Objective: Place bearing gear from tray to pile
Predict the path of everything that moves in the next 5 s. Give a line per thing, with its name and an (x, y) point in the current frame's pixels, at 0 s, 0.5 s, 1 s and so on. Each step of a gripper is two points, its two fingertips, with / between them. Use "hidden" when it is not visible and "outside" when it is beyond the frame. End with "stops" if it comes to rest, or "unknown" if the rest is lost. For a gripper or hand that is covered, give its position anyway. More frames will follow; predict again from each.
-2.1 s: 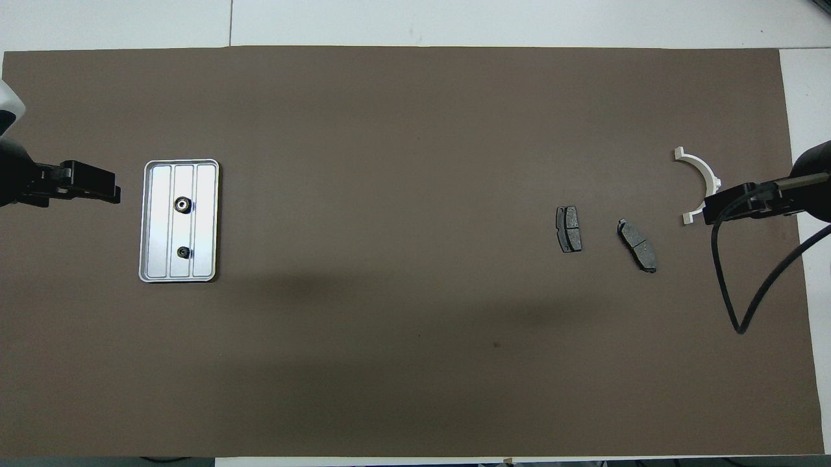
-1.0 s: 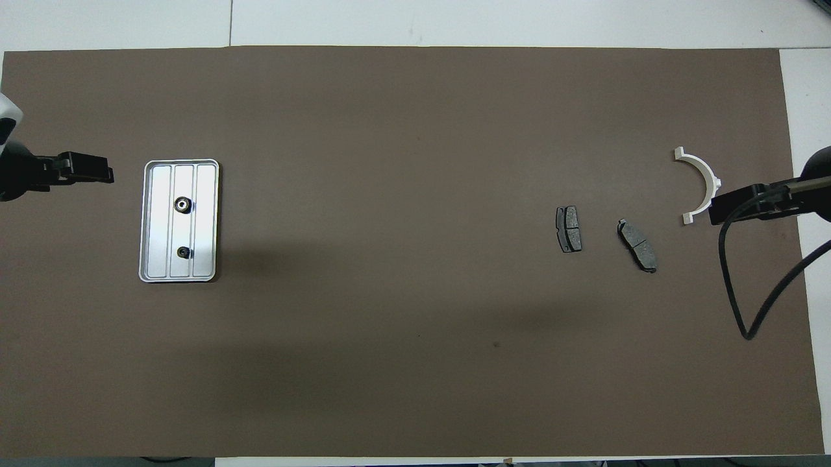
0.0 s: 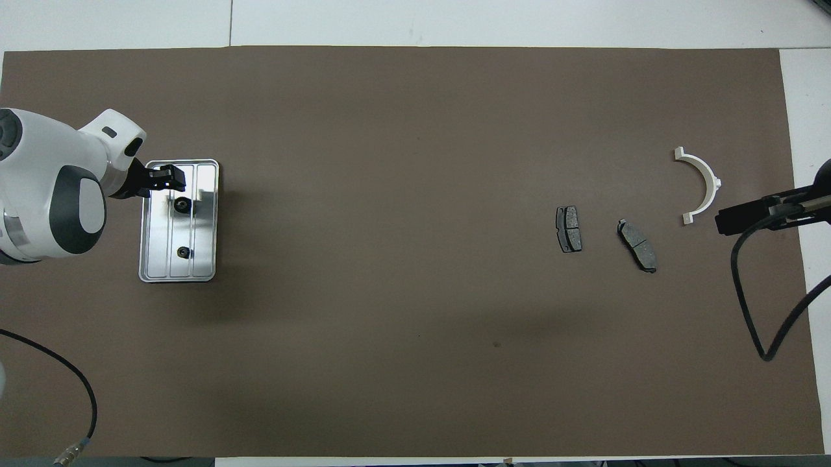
larger black bearing gear with silver centre: (183, 205) (183, 205) (183, 205) (222, 192) hidden hidden hidden (365, 221) (365, 221) (365, 221) hidden
robot's left gripper: (176, 183)/(144, 189) (190, 198)/(158, 204) (187, 200)/(171, 203) (203, 184)/(187, 189) (320, 181)/(305, 190) (366, 207)/(352, 215) (368, 211)/(352, 220) (307, 200)/(262, 216) (225, 235)/(177, 242) (192, 235)/(153, 242) (194, 244)/(162, 250)
robot's right gripper: (800, 209)/(724, 223) (792, 226)/(718, 240) (781, 218)/(707, 235) (777, 219)/(703, 233) (686, 211)/(621, 217) (649, 207)/(591, 208) (638, 209)/(580, 211) (629, 209)/(570, 209) (536, 230)/(480, 223) (464, 226)/(413, 215) (419, 222)/(373, 211)

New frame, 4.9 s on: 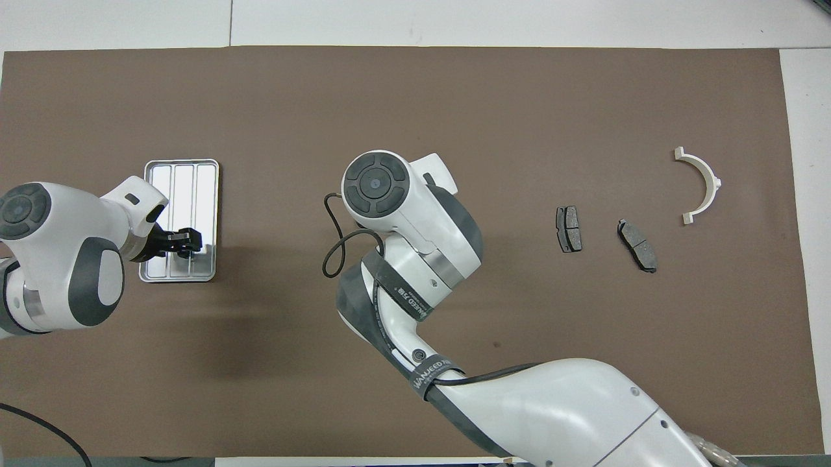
smaller black bearing gear: (183, 252) (183, 252) (183, 252) (183, 252) (183, 252) (178, 247) (161, 229) (177, 218) hidden hidden hidden
robot's left gripper: (194, 242)/(161, 248) (194, 246)/(165, 251) (194, 246)/(166, 251) (194, 246)/(166, 251) (194, 246)/(168, 251) (187, 248)/(176, 250) (163, 227)/(150, 229) (174, 216)/(162, 219) (343, 203)/(332, 208) (368, 201)/(358, 206) (368, 204)/(358, 209)
robot's right gripper: (427, 222)/(381, 209) (402, 219)/(358, 205) (387, 227)/(345, 213) (384, 226)/(346, 213) (377, 223)/(343, 210) (375, 221)/(349, 211) (369, 219)/(354, 213) (455, 177)/(436, 175) (612, 130)/(590, 133) (623, 128)/(605, 131) (617, 139)/(601, 143)

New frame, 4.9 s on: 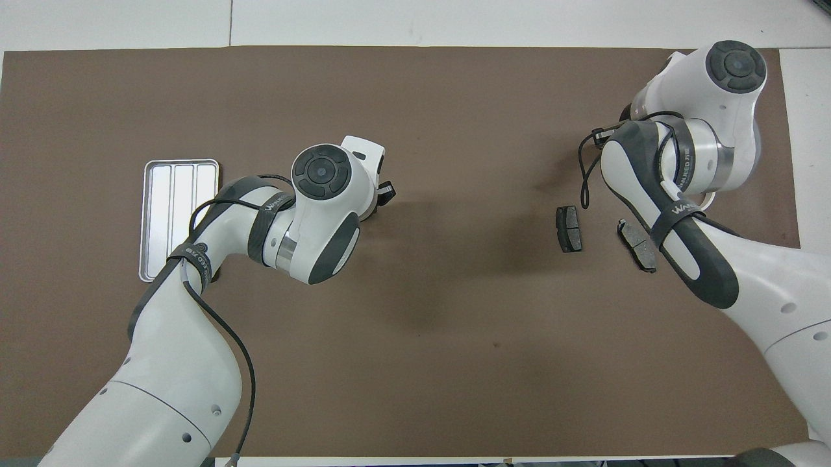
robot's left gripper: (368, 204)/(358, 209) (359, 180)/(324, 201) (188, 168)/(132, 194) (127, 199)/(64, 221) (122, 205)/(58, 221) (127, 207)/(65, 222) (129, 208)/(66, 223) (127, 215)/(63, 230) (102, 212)/(32, 228) stops
robot's right gripper: (618, 139)/(602, 143) (611, 143)/(595, 146) (609, 140)/(572, 148) (518, 171)/(468, 167) (419, 228)/(370, 218) (393, 229)/(349, 218) (391, 223)/(350, 210) (389, 217)/(355, 205) (379, 213)/(361, 206) (373, 210)/(362, 206) (441, 175)/(429, 173)

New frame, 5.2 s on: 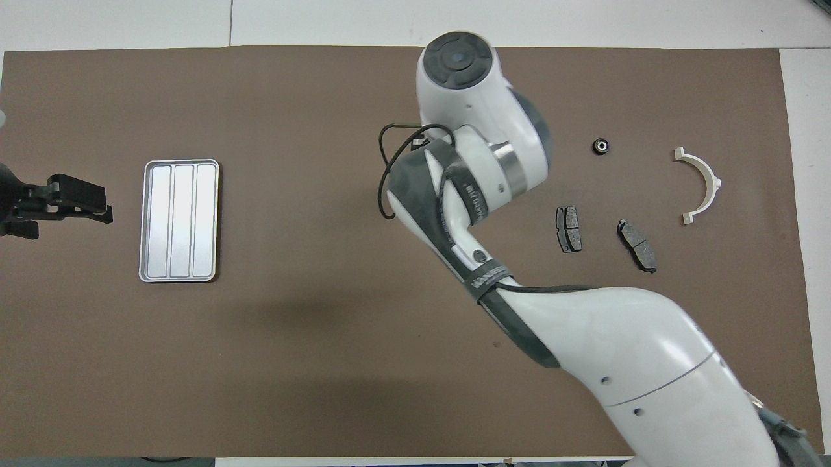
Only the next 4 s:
robot's right gripper: (486, 151)/(473, 150) (568, 125)/(556, 127) (562, 136)/(551, 137) (568, 134)/(540, 138) (581, 125)/(536, 131) (609, 113)/(562, 117) (668, 115)/(611, 118) (771, 162)/(698, 167) (808, 213)/(729, 218)

